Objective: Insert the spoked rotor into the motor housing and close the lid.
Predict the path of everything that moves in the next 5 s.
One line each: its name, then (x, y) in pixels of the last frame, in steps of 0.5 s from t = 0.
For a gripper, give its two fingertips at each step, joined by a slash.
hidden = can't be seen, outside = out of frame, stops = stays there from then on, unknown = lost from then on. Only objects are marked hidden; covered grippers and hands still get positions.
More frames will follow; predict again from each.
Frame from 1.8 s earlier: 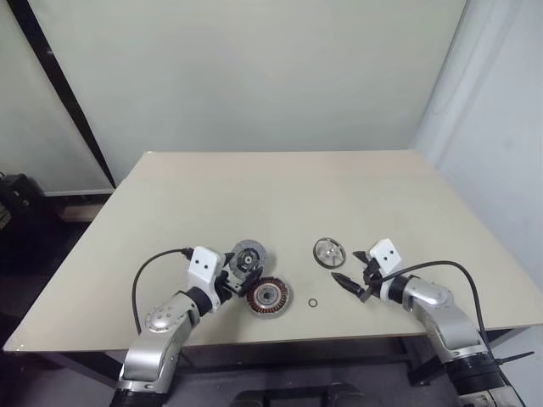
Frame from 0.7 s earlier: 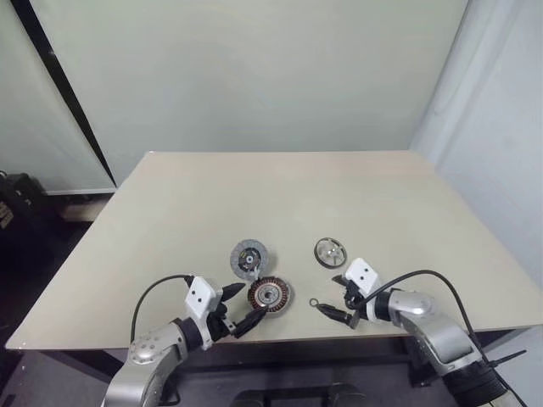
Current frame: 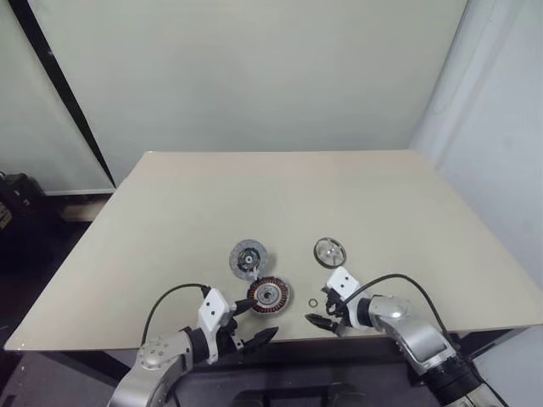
small black ring: (313, 303) (313, 303) (313, 303) (295, 286) (275, 286) (267, 293) stops
left gripper: (258, 301)/(279, 327) (257, 301)/(278, 327) (255, 300)/(277, 326) (245, 295)/(268, 319) (237, 297)/(261, 319) stops
right gripper: (305, 316)/(322, 289) (306, 312)/(317, 294) (308, 307)/(312, 299) (291, 289)/(295, 281) (272, 289)/(276, 281) (264, 296)/(268, 289) (264, 297)/(267, 290) (263, 297)/(267, 290) (263, 297)/(266, 290) (260, 298)/(267, 286) (256, 300)/(267, 282)

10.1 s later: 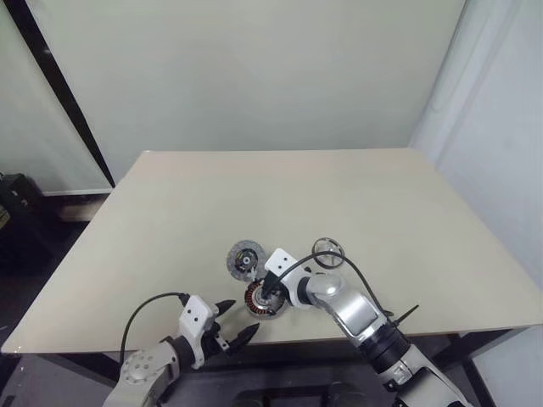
silver spoked rotor: (329, 253) (329, 253) (329, 253) (327, 253) (326, 253) (324, 253) (321, 251) (320, 252) (302, 258) (278, 272) (265, 283)
right gripper: (262, 294)/(265, 290) (261, 298)/(264, 294) (272, 269)/(274, 265) (307, 254)/(312, 249) (333, 250)/(336, 254) (321, 251)/(325, 257) (312, 251)/(315, 256) (319, 252)/(322, 257) (309, 261)/(311, 265) (287, 275)/(289, 279) (275, 284)/(276, 288)

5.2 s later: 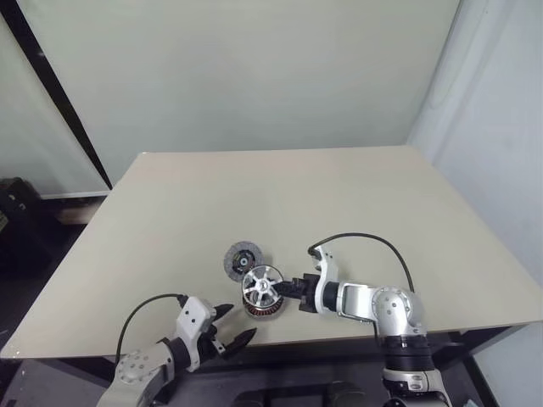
silver spoked rotor: (263, 287) (259, 295) (255, 297) (255, 306) (255, 307) (254, 305) (257, 302) (259, 298) (261, 295) (264, 295) (266, 298)
round grey lid with circuit board: (243, 261) (243, 261) (242, 263) (235, 271) stops
right gripper: (272, 287)/(274, 290) (267, 294)/(269, 298) (261, 294)/(263, 298) (255, 294)/(261, 299) (255, 299)/(261, 304) (261, 298)/(264, 302) (266, 293)/(268, 297) (269, 290)/(270, 293) (268, 286)/(271, 290) stops

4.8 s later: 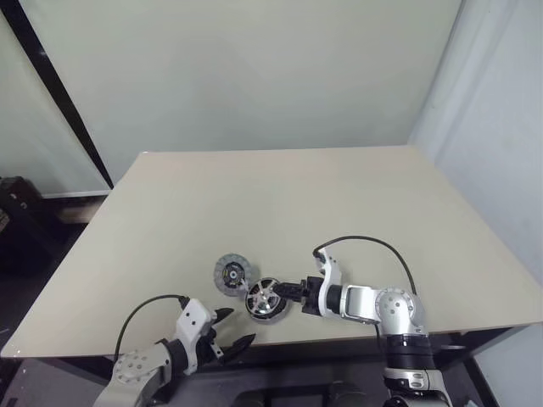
silver spoked rotor: (266, 298) (267, 299) (267, 300) (267, 300) (267, 300) (267, 300) (267, 300) (268, 299) (271, 296) (279, 284) (278, 284)
motor housing with copper coils: (268, 303) (268, 303) (268, 303) (268, 303) (268, 303) (268, 303) (268, 303) (269, 302) (272, 298) (279, 287) (279, 287)
round grey lid with circuit board: (232, 275) (234, 274) (235, 274) (235, 274) (235, 274) (235, 274) (235, 274) (237, 272) (244, 264) (272, 245) (272, 245)
left gripper: (234, 309)/(256, 333) (235, 307)/(257, 332) (235, 307)/(256, 331) (233, 306)/(255, 331) (232, 309)/(254, 334) (228, 314)/(246, 344) (234, 324)/(241, 337) (237, 330)/(238, 333) stops
right gripper: (272, 287)/(275, 292) (272, 282)/(275, 286) (273, 295)/(277, 289) (272, 294)/(281, 282) (289, 311)/(300, 276) (287, 326)/(288, 282) (280, 322)/(284, 286) (275, 319)/(281, 287) (274, 317)/(280, 283) (271, 304)/(287, 273) (266, 310)/(290, 270)

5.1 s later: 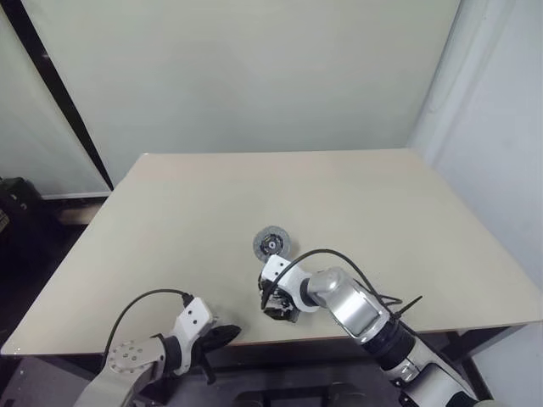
silver spoked rotor: (278, 284) (278, 284) (278, 284) (282, 279) (281, 282) (271, 290) stops
motor housing with copper coils: (279, 287) (279, 287) (279, 287) (283, 282) (282, 284) (271, 293) stops
round grey lid with circuit board: (272, 245) (272, 245) (272, 245) (286, 241) (302, 249) (302, 263) (302, 263) (300, 263) (300, 263) (297, 263) (271, 278)
left gripper: (240, 327)/(241, 331) (239, 326)/(240, 330) (239, 329)/(240, 332) (239, 329)/(240, 332) (242, 327)/(243, 331) (243, 327)/(243, 331) (243, 326)/(243, 330) (242, 326)/(243, 330) (229, 317)/(230, 321) (224, 314)/(225, 317) (226, 311)/(227, 315)
right gripper: (265, 311)/(291, 270) (283, 312)/(288, 266) (281, 306)/(285, 272) (280, 301)/(286, 266) (271, 298)/(291, 269) (257, 304)/(285, 277) (253, 304)/(287, 276) (235, 300)/(287, 265) (290, 242)/(311, 224) (314, 254)/(322, 243) (276, 272)/(290, 260)

